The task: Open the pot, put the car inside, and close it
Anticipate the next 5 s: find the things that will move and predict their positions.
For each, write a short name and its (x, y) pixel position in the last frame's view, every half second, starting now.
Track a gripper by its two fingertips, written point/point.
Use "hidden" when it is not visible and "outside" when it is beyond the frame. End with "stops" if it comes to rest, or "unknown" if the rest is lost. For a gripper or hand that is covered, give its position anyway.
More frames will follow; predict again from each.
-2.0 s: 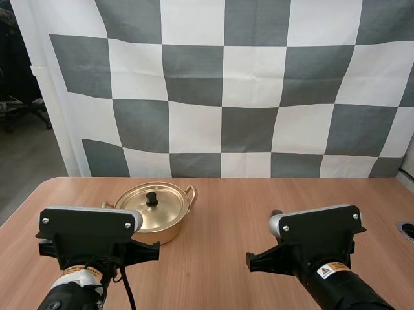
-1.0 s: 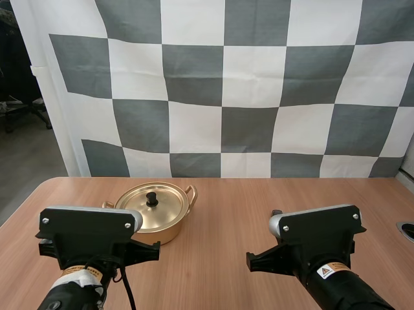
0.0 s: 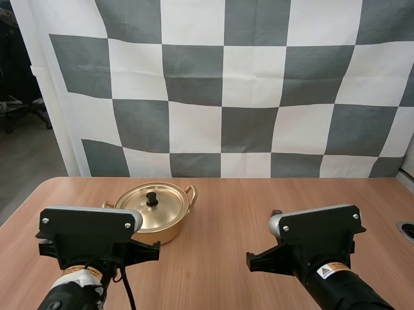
robot's left gripper: (119, 220)/(119, 220) (119, 220)/(119, 220) (104, 180)/(104, 180) (96, 163)/(96, 163) (78, 135)/(78, 135) (98, 117)/(98, 117) (112, 158)/(134, 164) (125, 180)/(154, 187) (139, 179)/(166, 188) (139, 184)/(165, 192) (140, 193)/(165, 201)
robot's right gripper: (278, 230)/(278, 230) (278, 230)/(278, 230) (295, 205)/(295, 205) (298, 162)/(298, 162) (303, 135)/(303, 135) (285, 155)/(285, 155) (270, 177)/(294, 169) (265, 178)/(299, 166) stops

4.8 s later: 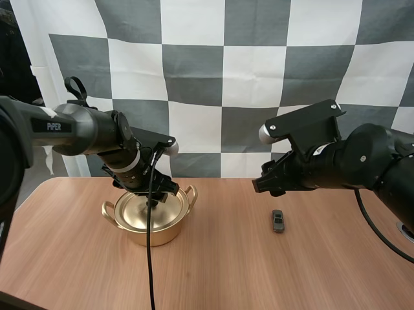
gold pot lid with black knob: (151, 207) (151, 207) (151, 207) (150, 195) (141, 137) (137, 111) (137, 101) (138, 89) (137, 75) (113, 43) hidden
dark gray toy car: (278, 221) (278, 221) (278, 221) (278, 221) (278, 221) (278, 221) (278, 221) (278, 221) (279, 222) (274, 205) (241, 162)
robot's left gripper: (140, 190)/(165, 198) (141, 193)/(165, 201) (148, 195)/(158, 198) (146, 186)/(157, 189) (136, 125)/(148, 129) (123, 89)/(138, 94) (127, 89)/(142, 94) (125, 67)/(141, 72) (125, 65)/(141, 70) (105, 35)/(124, 42) outside
robot's right gripper: (265, 178)/(299, 166) (265, 177)/(299, 165) (265, 178)/(299, 166) (265, 183)/(299, 171) (268, 202)/(300, 194) (268, 214)/(297, 213) (265, 214)/(293, 213) (265, 219)/(292, 219) (270, 221)/(287, 221) (270, 206)/(283, 205) (227, 159)/(240, 155)

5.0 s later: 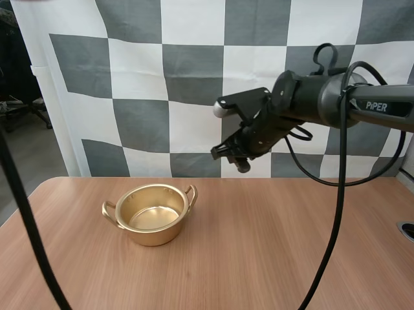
gold pot lid with black knob: hidden hidden hidden hidden hidden hidden hidden (55, 0) (82, 61) (116, 137) (144, 197)
dark gray toy car: (241, 162) (187, 174) (160, 196) (156, 206) (157, 213) (155, 218) stops
robot's left gripper: outside outside outside outside outside outside outside outside (95, 46)/(113, 53) (133, 148)/(145, 152) (141, 181)/(152, 185)
robot's right gripper: (227, 159)/(240, 155) (171, 171)/(183, 164) (148, 196)/(159, 187) (145, 206)/(154, 197) (149, 218)/(158, 209) (145, 220)/(159, 205) (147, 192)/(165, 177) (226, 117)/(228, 117) (286, 101)/(286, 101) (285, 106)/(285, 106) (285, 106)/(285, 106)

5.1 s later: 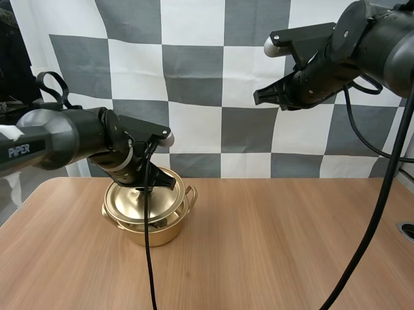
gold pot lid with black knob: (145, 196) (149, 203) (151, 205) stops
robot's left gripper: (141, 182)/(152, 185) (146, 189)/(156, 192) (147, 192)/(158, 195) (147, 192)/(158, 196) (145, 188)/(161, 193) (127, 115)/(154, 123) (91, 15)/(91, 15) (42, 24)/(42, 24) (90, 124)/(90, 124) (102, 167)/(102, 167) (120, 194)/(120, 194)
robot's right gripper: (285, 105)/(285, 105) (285, 105)/(285, 105) (286, 105)/(286, 105) (286, 105)/(286, 105) (285, 104)/(285, 104) (296, 68)/(296, 68) (336, 5)/(336, 5) (362, 49)/(362, 49) (364, 85)/(364, 85) (310, 186)/(310, 186) (304, 199)/(304, 199)

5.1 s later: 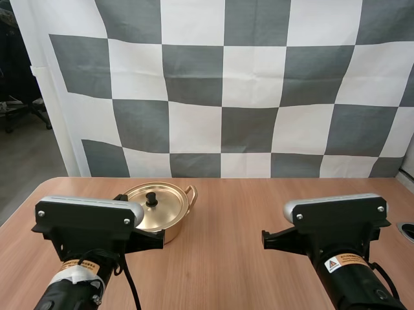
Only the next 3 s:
robot's left gripper: (124, 203)/(125, 203) (132, 220)/(132, 220) (131, 217)/(131, 217) stops
robot's right gripper: (300, 209)/(300, 209) (293, 229)/(293, 229) stops

